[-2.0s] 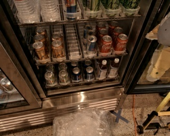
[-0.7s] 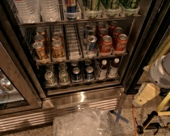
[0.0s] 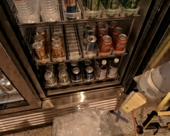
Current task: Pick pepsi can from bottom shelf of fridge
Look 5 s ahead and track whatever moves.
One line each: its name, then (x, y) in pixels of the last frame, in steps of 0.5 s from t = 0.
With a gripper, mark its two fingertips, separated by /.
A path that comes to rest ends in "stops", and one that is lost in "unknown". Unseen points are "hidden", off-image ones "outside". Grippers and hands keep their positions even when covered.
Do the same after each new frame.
robot gripper: (121, 110)/(134, 78) (102, 110)/(118, 85) (91, 100)/(109, 81) (88, 99)/(107, 81) (80, 97)/(99, 80) (70, 98)/(90, 85) (59, 102)/(82, 90) (62, 98)/(85, 88) (62, 98)/(86, 88) (60, 101)/(84, 91) (59, 99)/(85, 90)

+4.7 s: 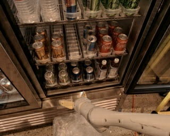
robot gripper: (59, 102)/(84, 92) (60, 98)/(85, 89) (61, 95)/(87, 88) (64, 92)/(87, 86) (69, 87)/(80, 84) (71, 84)/(77, 83) (70, 82)/(76, 80) (69, 80)/(76, 78) (69, 78)/(75, 76) (69, 77)/(75, 75) (68, 78)/(76, 76)

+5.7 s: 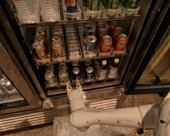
robot gripper: (67, 82)/(77, 79) (68, 82)/(78, 80) (69, 82)/(79, 80) (69, 81)/(82, 79) (69, 80)/(83, 78) (71, 78)/(83, 76) (71, 76)/(83, 74) (71, 75)/(83, 73) (71, 74)/(82, 72) stops

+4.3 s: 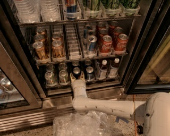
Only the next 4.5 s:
blue Pepsi can: (77, 74) (77, 74) (77, 74) (77, 74) (76, 73) (87, 68) (93, 65) (96, 63) stops
second blue Pepsi can: (76, 67) (76, 67) (76, 67) (76, 67) (76, 68) (76, 73) (76, 74) stops
robot gripper: (71, 73)/(82, 71) (71, 73)/(82, 71) (71, 73)/(82, 71) (71, 73)/(82, 71) (70, 72)/(82, 71) (81, 67)/(93, 66) (87, 63)/(99, 64) (90, 61)/(102, 64) stops

